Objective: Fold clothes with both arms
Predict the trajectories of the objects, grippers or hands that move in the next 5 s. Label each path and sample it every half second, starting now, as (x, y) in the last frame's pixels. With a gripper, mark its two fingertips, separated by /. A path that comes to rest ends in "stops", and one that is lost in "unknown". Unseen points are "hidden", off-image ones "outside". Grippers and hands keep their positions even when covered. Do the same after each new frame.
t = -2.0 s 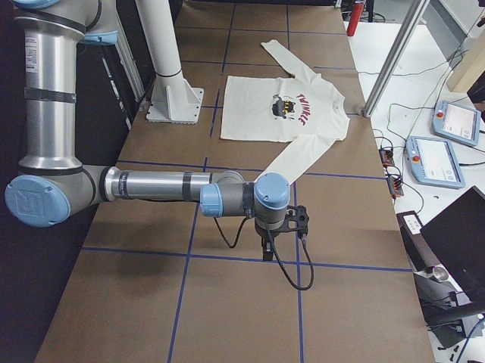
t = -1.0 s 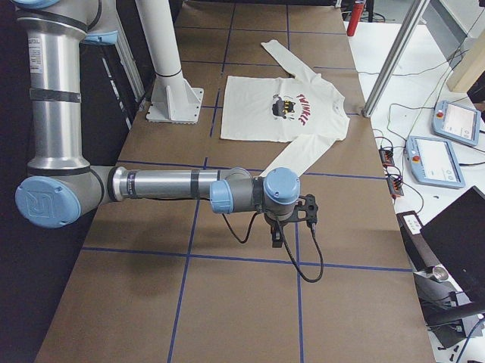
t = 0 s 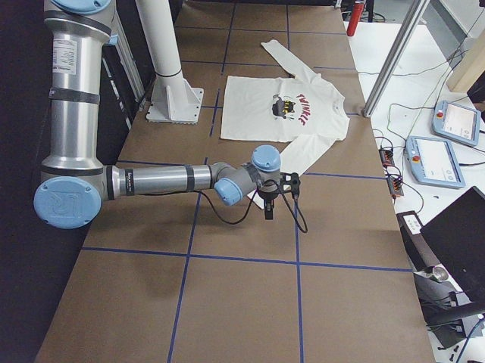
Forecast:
cream long-sleeve printed shirt: (286, 116) (286, 116) (286, 116) (286, 116) (286, 116) (286, 116) (286, 115) (286, 114) (286, 110) (286, 107) (285, 105)
robot's right gripper: (268, 193)/(268, 214) (255, 179)/(255, 197) (253, 184)/(253, 202) (255, 185)/(255, 203) (255, 188)/(255, 206) (255, 191)/(254, 203) (256, 193)/(256, 194) (271, 170)/(271, 170) (298, 120)/(298, 121) (320, 68)/(320, 69) (291, 60)/(292, 60)

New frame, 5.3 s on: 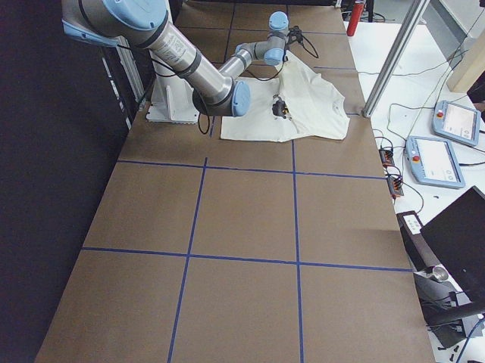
robot's left gripper: outside outside (291, 5)/(291, 11) (276, 21)/(279, 28) (267, 34)/(271, 40) (266, 38)/(270, 44) (268, 40)/(272, 46) (269, 42)/(272, 46) (270, 44)/(271, 45) (273, 46)/(273, 46) (288, 53)/(288, 53)
robot's right gripper: (282, 59)/(282, 59) (282, 59)/(285, 68) (294, 70)/(294, 83) (302, 104)/(303, 118) (304, 129)/(308, 144) (304, 131)/(309, 148) (304, 131)/(309, 147) (304, 130)/(308, 146) (304, 131)/(308, 147) (303, 134)/(307, 150) (299, 149)/(302, 166)

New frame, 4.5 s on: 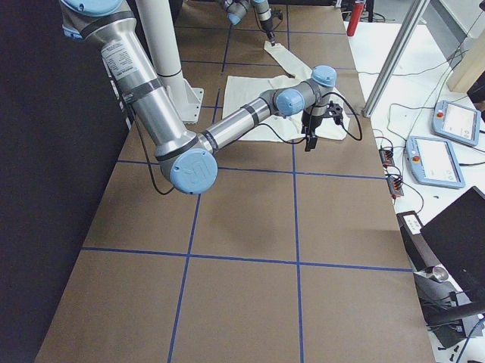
robot's left gripper: (273, 46)/(273, 46) (287, 53)/(287, 53) (303, 54)/(303, 54) (306, 77)/(306, 77) (292, 114)/(295, 115) (281, 108)/(286, 112) (275, 84)/(277, 90) (268, 63)/(266, 71) (266, 59)/(264, 67) stops
robot's right gripper: (303, 134)/(307, 150) (300, 148)/(302, 165) (295, 163)/(296, 181) (294, 164)/(295, 183) (294, 163)/(296, 182) (291, 154)/(292, 173) (268, 131)/(267, 147) (244, 124)/(240, 138) (231, 125)/(227, 138) (228, 130)/(223, 143) (226, 133)/(223, 142)

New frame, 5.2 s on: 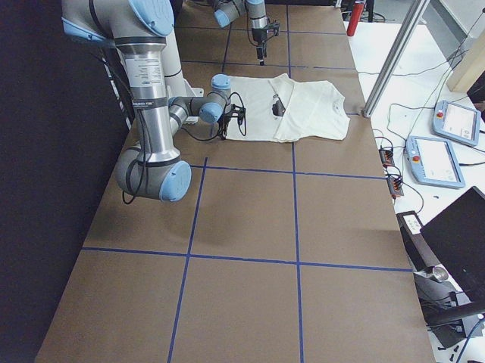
cream long-sleeve printed shirt: (284, 109) (284, 109) (284, 109) (285, 108) (286, 108) (286, 108) (286, 108) (286, 108) (285, 107) (276, 107) (267, 107)
robot's left gripper: (265, 59)/(263, 66) (265, 59)/(263, 67) (255, 63)/(256, 70) (237, 72)/(240, 79) (231, 76)/(233, 83) (231, 76)/(233, 82) (231, 76)/(233, 82) (231, 78)/(232, 81) (231, 77)/(231, 77) (226, 71)/(227, 71) (209, 66)/(209, 66)
robot's right gripper: (225, 135)/(223, 140) (225, 135)/(225, 135) (225, 129)/(225, 129) (227, 125)/(227, 125) (228, 123)/(228, 123) (229, 123)/(229, 123) (230, 123)/(230, 123) (230, 123)/(230, 124) (230, 122)/(229, 122) (222, 116)/(222, 117) (203, 111)/(203, 112)

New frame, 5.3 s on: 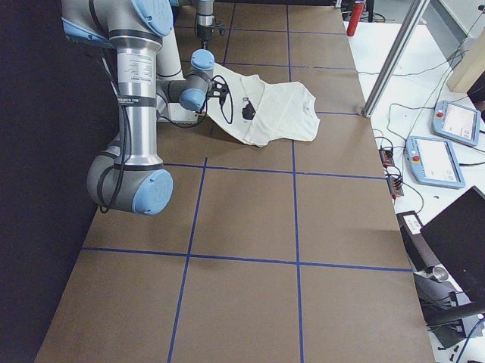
cream long-sleeve printed shirt: (261, 107) (268, 108) (274, 110) (280, 110) (284, 110) (288, 110) stops
robot's left gripper: (205, 63)/(205, 64) (219, 62)/(219, 62) (247, 64)/(247, 64) (271, 61)/(271, 61) (292, 70)/(292, 70) (298, 72)/(298, 72) (300, 73)/(300, 73) (299, 72)/(301, 75) (300, 65)/(304, 72) stops
robot's right gripper: (201, 111)/(201, 112) (227, 114)/(226, 114) (258, 118)/(258, 119) (281, 122)/(281, 122) (304, 122)/(304, 122) (319, 128)/(319, 128) (322, 127)/(322, 127) (319, 124)/(317, 129) (309, 118)/(306, 134) (278, 124)/(275, 140) (271, 132)/(269, 144)

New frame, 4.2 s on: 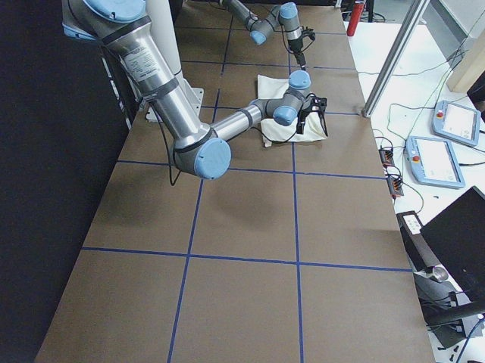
cream long-sleeve printed shirt: (291, 111) (291, 111) (291, 110) (274, 119) (254, 129) (243, 132) (243, 132) (243, 132) (243, 132) (248, 130) (265, 121)
robot's left gripper: (300, 64)/(303, 70) (299, 63)/(302, 69) (298, 63)/(302, 69) (298, 62)/(302, 68) (297, 62)/(300, 68) (293, 64)/(297, 69) (266, 81)/(271, 86) (251, 90)/(256, 95) (249, 94)/(252, 96) (259, 90)/(259, 91) (292, 83)/(293, 84)
robot's right gripper: (294, 118)/(291, 134) (272, 128)/(270, 143) (271, 136)/(271, 141) (266, 138)/(266, 139) (214, 140)/(214, 141) (200, 123)/(199, 132) (237, 98)/(234, 116) (248, 95)/(245, 113) (250, 96)/(247, 115) stops

